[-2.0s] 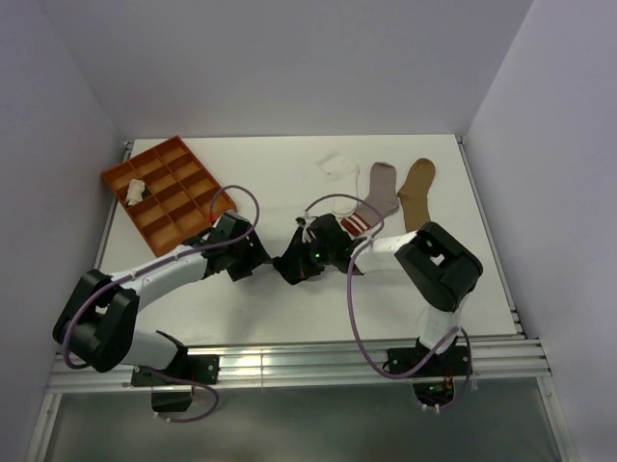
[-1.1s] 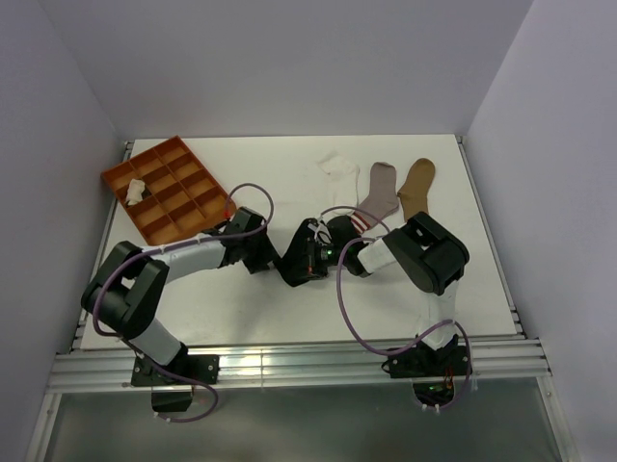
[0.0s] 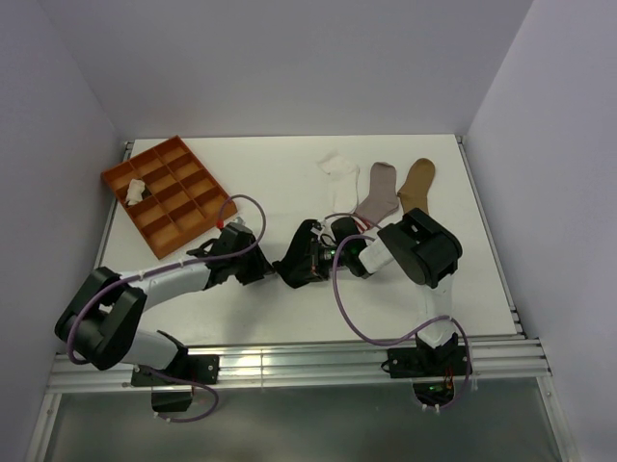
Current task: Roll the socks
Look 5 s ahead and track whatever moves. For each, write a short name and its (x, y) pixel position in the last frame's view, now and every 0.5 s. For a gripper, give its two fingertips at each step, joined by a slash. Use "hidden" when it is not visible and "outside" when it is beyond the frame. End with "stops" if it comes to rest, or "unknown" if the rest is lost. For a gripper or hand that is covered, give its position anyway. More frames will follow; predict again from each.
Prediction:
robot's left gripper: (263, 275)/(273, 270) (275, 266)/(284, 262) (272, 266)/(278, 263) (280, 265)/(281, 265) (280, 265)/(281, 265) (280, 265)/(281, 265) (280, 265)/(281, 265) (278, 266)/(280, 266) (248, 271)/(274, 259) (259, 275)/(281, 263) (271, 279)/(288, 271)
robot's right gripper: (290, 279)/(290, 279) (290, 279)/(290, 279) (290, 279)/(290, 279) (291, 279)/(293, 280) (288, 268)/(297, 264) (288, 281)/(296, 275) (287, 282)/(295, 276) (288, 278)/(288, 278) (289, 281)/(289, 281) (296, 283)/(296, 283) (297, 282)/(297, 282)

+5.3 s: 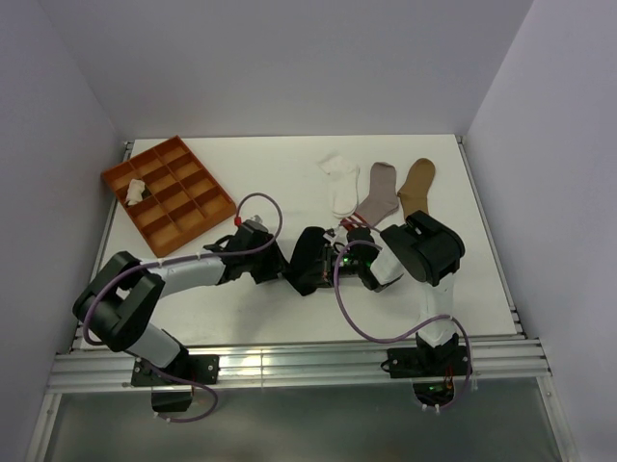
robot's left gripper: (277, 275)/(291, 269) (285, 272)/(286, 271) (284, 270)/(284, 270) (284, 271)/(284, 271) (284, 271)/(284, 271) (284, 271)/(284, 271) (263, 275)/(287, 268) (250, 272)/(274, 260) (264, 280)/(282, 269) (270, 278)/(283, 268) (281, 271)/(283, 269)

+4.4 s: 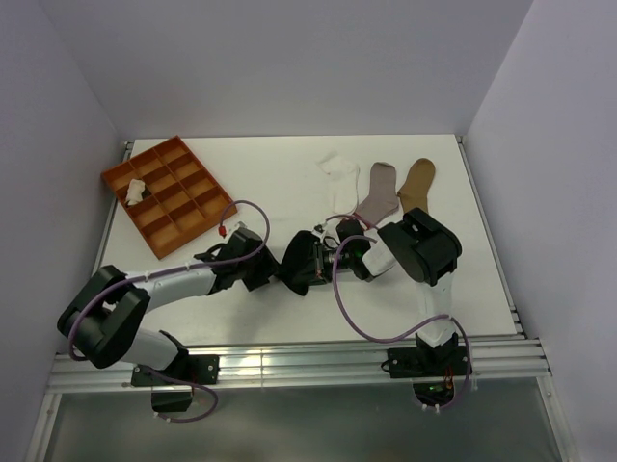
robot's left gripper: (268, 279)/(283, 269) (278, 273)/(282, 270) (285, 269)/(288, 267) (284, 269)/(287, 267) (283, 269)/(287, 268) (283, 269)/(286, 267) (273, 269)/(291, 262) (251, 271)/(275, 257) (258, 278)/(277, 265) (266, 277)/(278, 270) (280, 268)/(280, 268)
robot's right gripper: (292, 284)/(292, 284) (293, 284)/(293, 284) (295, 278)/(301, 278) (292, 275)/(302, 269) (287, 283)/(296, 276) (289, 284)/(298, 277) (292, 280)/(292, 280) (286, 280)/(286, 280) (287, 284)/(287, 284) stops

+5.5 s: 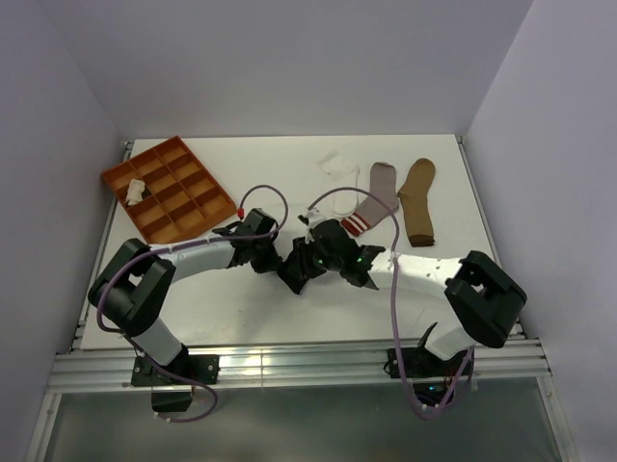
black sock: (297, 267) (300, 264) (299, 264) (295, 265) (290, 267) (285, 268) (284, 266) (284, 265) stops
robot's left gripper: (280, 267)/(280, 267) (281, 267)/(281, 267) (279, 268)/(281, 267) (249, 276)/(275, 262) (245, 277)/(263, 264) (249, 280)/(265, 267) (255, 272)/(268, 262) (262, 265)/(269, 258) (266, 260)/(266, 260) stops
robot's right gripper: (290, 269)/(299, 265) (284, 282)/(294, 275) (289, 282)/(291, 280) (280, 287)/(280, 287) (279, 283)/(279, 283) (276, 281)/(277, 281) (275, 277)/(276, 277) (274, 276)/(275, 276) (276, 272)/(279, 274) (269, 269)/(281, 263) (271, 274)/(284, 266)

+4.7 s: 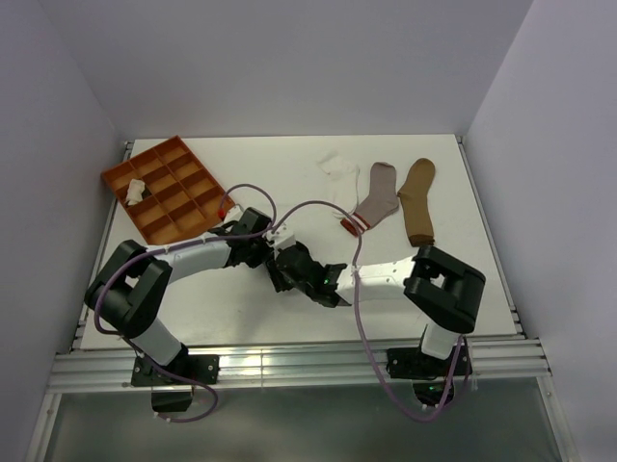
black sock: (286, 262) (285, 262) (280, 261) (273, 260) (272, 267) stops
robot's left gripper: (268, 257)/(268, 257) (267, 257)/(267, 257) (262, 257)/(262, 256) (244, 266)/(262, 248) (240, 281)/(256, 264) (248, 276)/(260, 261) (254, 273)/(263, 261) (262, 263)/(265, 261) stops
robot's right gripper: (270, 273)/(283, 265) (271, 274)/(284, 266) (276, 269)/(276, 269) (272, 270)/(272, 270) (270, 277)/(271, 278) (270, 281)/(271, 282) (269, 280)/(270, 280) (272, 272)/(279, 274) (270, 275)/(280, 270) (269, 282)/(281, 273) (272, 285)/(278, 280)

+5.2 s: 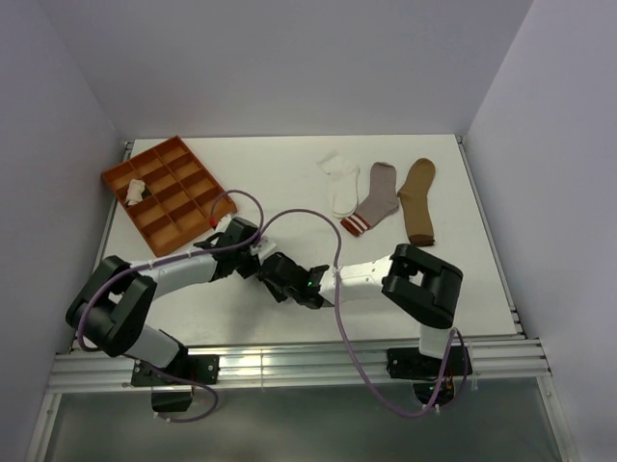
robot's left gripper: (259, 268)/(269, 261) (250, 281)/(268, 263) (257, 276)/(273, 259) (268, 266)/(277, 256) (273, 263)/(276, 260) (272, 263)/(276, 260) (273, 263)/(277, 261) (273, 263)/(277, 261) (273, 263)/(278, 261) (273, 262)/(278, 259) (267, 266)/(282, 255)
robot's right gripper: (274, 284)/(274, 284) (280, 276)/(281, 276) (282, 276)/(282, 276) (283, 276)/(283, 276) (285, 275)/(292, 275) (278, 274)/(292, 266) (278, 279)/(290, 268) (273, 279)/(286, 268) (276, 281)/(289, 271) (283, 272)/(286, 270) (286, 270)/(286, 270)

